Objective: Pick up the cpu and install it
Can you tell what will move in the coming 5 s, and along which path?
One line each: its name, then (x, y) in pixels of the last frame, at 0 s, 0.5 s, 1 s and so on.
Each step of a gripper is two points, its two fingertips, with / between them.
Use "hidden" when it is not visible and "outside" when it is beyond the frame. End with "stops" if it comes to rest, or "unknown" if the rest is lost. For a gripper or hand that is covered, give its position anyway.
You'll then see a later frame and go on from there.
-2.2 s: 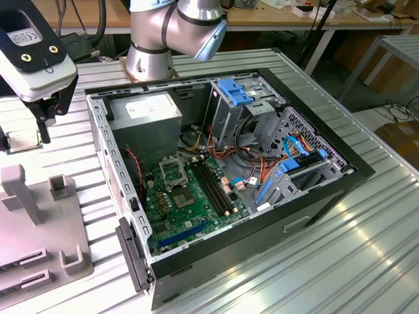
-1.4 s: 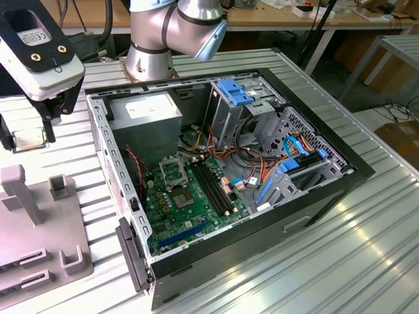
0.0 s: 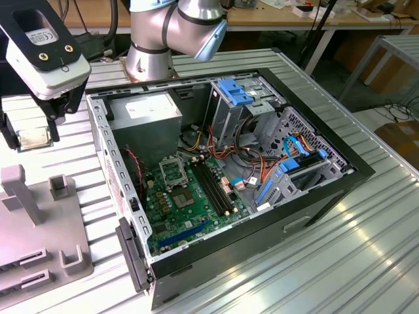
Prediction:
square silver CPU chip: (34, 139) (39, 138) (44, 137) (48, 136) (53, 135) (57, 135) (61, 134) (65, 133) (68, 132) (72, 132) (75, 131)
gripper: (53, 136)/(17, 142) (57, 136)/(21, 141) (62, 135)/(27, 140) (66, 134)/(32, 139) (70, 133)/(36, 138) (73, 133)/(40, 138) (78, 132)/(44, 137) (81, 131)/(49, 136) (84, 131)/(52, 135) (88, 130)/(56, 135) (91, 129)/(59, 134)

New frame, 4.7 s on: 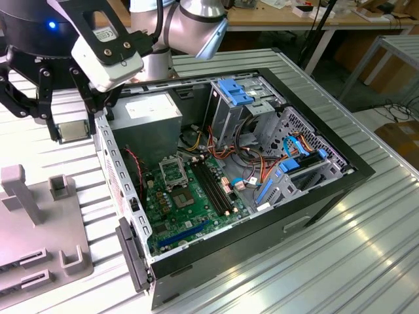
square silver CPU chip: (73, 132) (77, 131) (81, 130) (85, 129) (90, 128) (95, 127) (99, 127) (104, 126) (109, 125) (113, 124) (117, 123)
gripper: (89, 130)/(57, 134) (93, 129)/(61, 134) (96, 128)/(65, 133) (100, 128)/(70, 132) (104, 127)/(74, 131) (110, 126)/(80, 130) (114, 125)/(84, 130) (119, 124)/(90, 128) (122, 124)/(93, 128) (127, 123)/(98, 127) (130, 122)/(101, 126)

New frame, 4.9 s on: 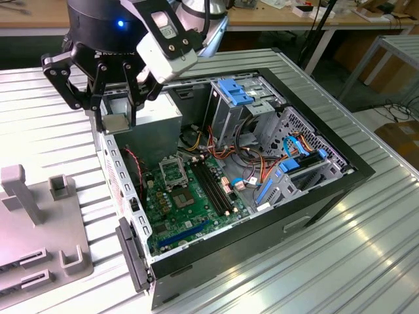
square silver CPU chip: (116, 124) (119, 123) (123, 122) (128, 121) (132, 120) (136, 120) (140, 119) (144, 118) (147, 117) (150, 117) (153, 116)
gripper: (129, 122)/(101, 126) (132, 122)/(105, 126) (136, 121)/(108, 125) (139, 120)/(112, 124) (143, 120)/(116, 124) (147, 119)/(121, 123) (151, 118)/(125, 122) (155, 117)/(130, 121) (159, 117)/(133, 120) (162, 116)/(137, 120) (165, 116)/(140, 119)

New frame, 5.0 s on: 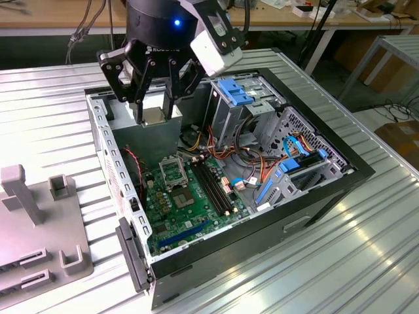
square silver CPU chip: (153, 116) (160, 115) (171, 113) (175, 113) (178, 112) (182, 111) (183, 111) (183, 112) (183, 113) stops
gripper: (165, 116)/(140, 119) (167, 115)/(143, 119) (180, 113)/(157, 116) (185, 112)/(162, 115) (188, 111)/(166, 115) (190, 111)/(167, 114) (192, 111)/(169, 114) (192, 111)/(170, 115) stops

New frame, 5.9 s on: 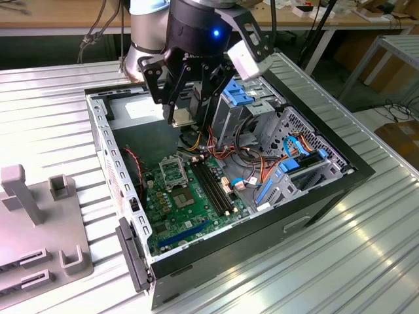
square silver CPU chip: (182, 118) (182, 119) (181, 120) (181, 120) (181, 121) (181, 122) (181, 123) (181, 124) (181, 125) stops
gripper: (191, 117)/(169, 120) (191, 117)/(169, 120) (191, 119)/(169, 122) (191, 120)/(169, 123) (191, 121)/(169, 124) (191, 121)/(169, 124) (191, 122)/(169, 125) (191, 123)/(169, 126) (190, 124)/(169, 127) (190, 126)/(169, 130) (190, 127)/(168, 131)

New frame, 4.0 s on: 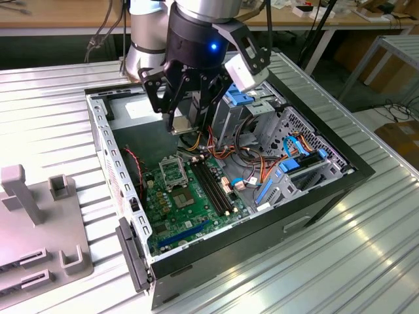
square silver CPU chip: (181, 125) (181, 126) (181, 128) (181, 130) (180, 130) (180, 131) (180, 131) (180, 134) stops
gripper: (190, 124)/(169, 127) (190, 126)/(169, 130) (190, 127)/(168, 131) (189, 128)/(168, 132) (189, 129)/(168, 133) (189, 130)/(168, 133) (189, 130)/(168, 134) (189, 133)/(168, 136) stops

